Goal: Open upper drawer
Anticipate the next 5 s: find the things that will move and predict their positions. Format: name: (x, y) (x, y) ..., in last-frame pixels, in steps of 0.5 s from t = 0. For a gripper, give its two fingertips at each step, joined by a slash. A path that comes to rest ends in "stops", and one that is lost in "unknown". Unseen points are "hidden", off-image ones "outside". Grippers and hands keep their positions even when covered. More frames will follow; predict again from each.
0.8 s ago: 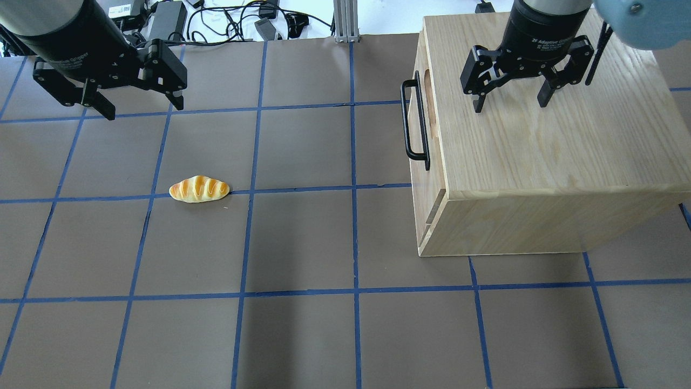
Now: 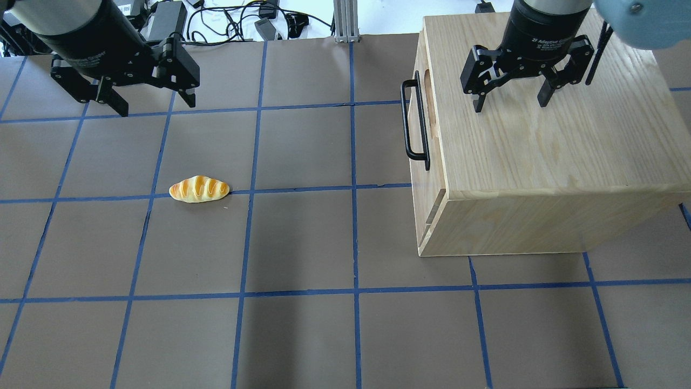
wooden upper drawer with black handle: (428, 128) (428, 128) (428, 128) (428, 128) (428, 128) (428, 128) (427, 128) (425, 128) (419, 128) (411, 128) (405, 128)
robot's left gripper: (130, 111)/(192, 103) (211, 102)/(265, 89) (303, 105)/(350, 86) (342, 119)/(387, 100) (361, 132)/(406, 113) (368, 133)/(412, 115) (368, 135)/(411, 119) (360, 128)/(404, 114) (345, 120)/(388, 107) (332, 122)/(374, 108) (318, 116)/(360, 101)

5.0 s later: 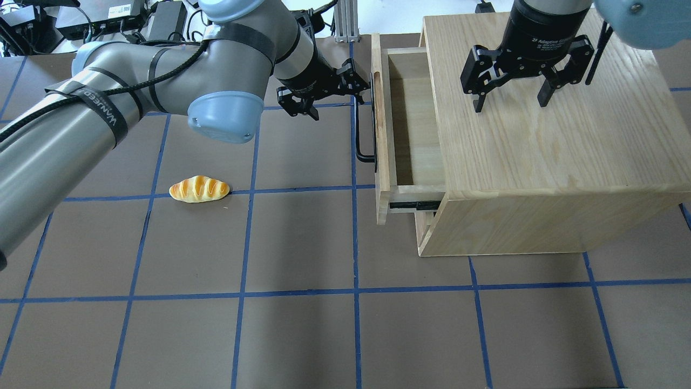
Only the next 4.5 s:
wooden upper drawer with black handle: (405, 128) (398, 128) (392, 128) stops
robot's left gripper: (318, 116)/(360, 101) (304, 118)/(345, 106) (289, 113)/(331, 102) (279, 111)/(320, 101) (262, 108)/(304, 98) (184, 92)/(235, 85) (147, 97)/(205, 93) stops

